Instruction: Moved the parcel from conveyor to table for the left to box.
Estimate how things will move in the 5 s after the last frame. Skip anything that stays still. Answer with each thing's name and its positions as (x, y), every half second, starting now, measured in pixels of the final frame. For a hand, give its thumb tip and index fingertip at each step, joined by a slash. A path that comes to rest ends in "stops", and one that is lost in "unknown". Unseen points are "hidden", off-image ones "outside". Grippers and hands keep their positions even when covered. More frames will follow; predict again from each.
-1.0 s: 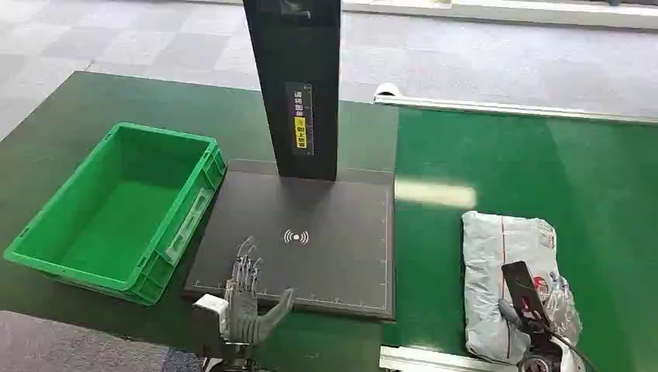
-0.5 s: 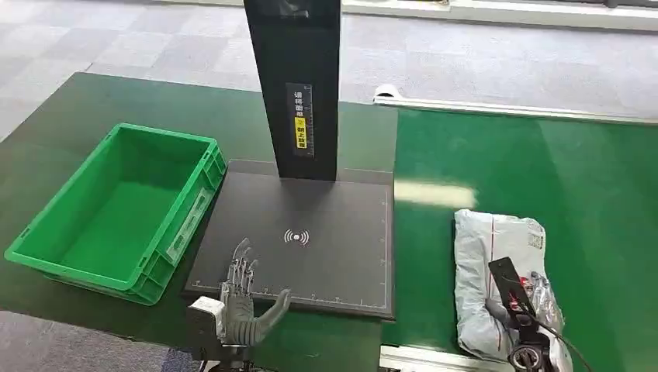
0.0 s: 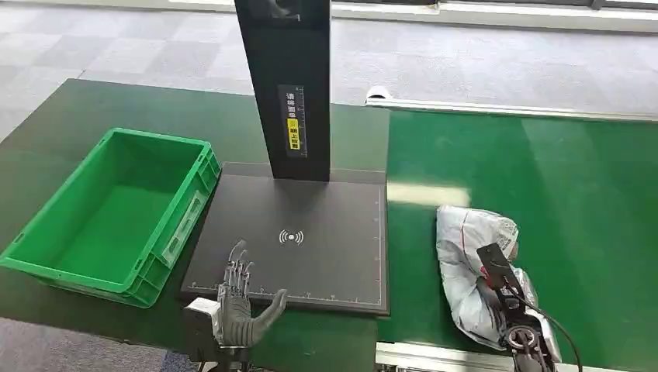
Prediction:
grey plastic mailer parcel: (483, 276) (478, 270) (506, 243) (523, 235) (397, 230) (350, 230) (346, 237) (346, 246) (348, 253) (355, 255) (361, 258)
left robot hand: (284, 291)/(244, 242) (268, 289)/(218, 243) (252, 288)/(195, 245) (232, 283)/(169, 249) (238, 273)/(179, 243) (243, 269)/(186, 241) (254, 269)/(197, 230) (268, 268)/(209, 217) (291, 270)/(242, 217) (330, 278)/(308, 239) (369, 286)/(374, 260)
right robot hand: (480, 284)/(511, 268) (477, 282)/(505, 266) (501, 268)/(532, 250) (515, 263)/(548, 248) (403, 251)/(425, 227) (367, 248)/(385, 206) (365, 244)/(392, 193) (366, 237)/(403, 182) (384, 228)/(442, 174) (430, 216)/(522, 171) (476, 204)/(602, 169)

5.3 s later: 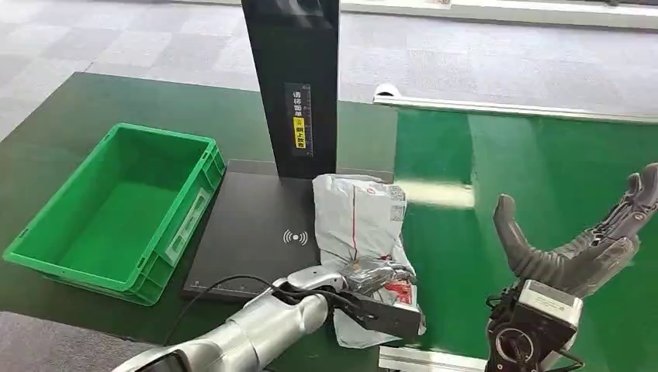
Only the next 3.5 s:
grey plastic mailer parcel: (365, 259) (363, 235) (362, 211) (185, 124) (135, 150) (140, 171) (160, 177) (164, 178)
left robot hand: (393, 291)/(413, 273) (393, 262)/(406, 240) (393, 232)/(399, 207) (214, 128)/(200, 107) (173, 129)/(140, 115) (177, 144)/(139, 131) (176, 137)/(117, 109) (191, 155)/(108, 108)
right robot hand: (504, 196)/(650, 168) (510, 198)/(649, 175) (517, 199)/(649, 183) (522, 208)/(654, 196) (520, 210)/(646, 198) (514, 210)/(635, 197) (507, 210)/(623, 198) (489, 214)/(595, 198)

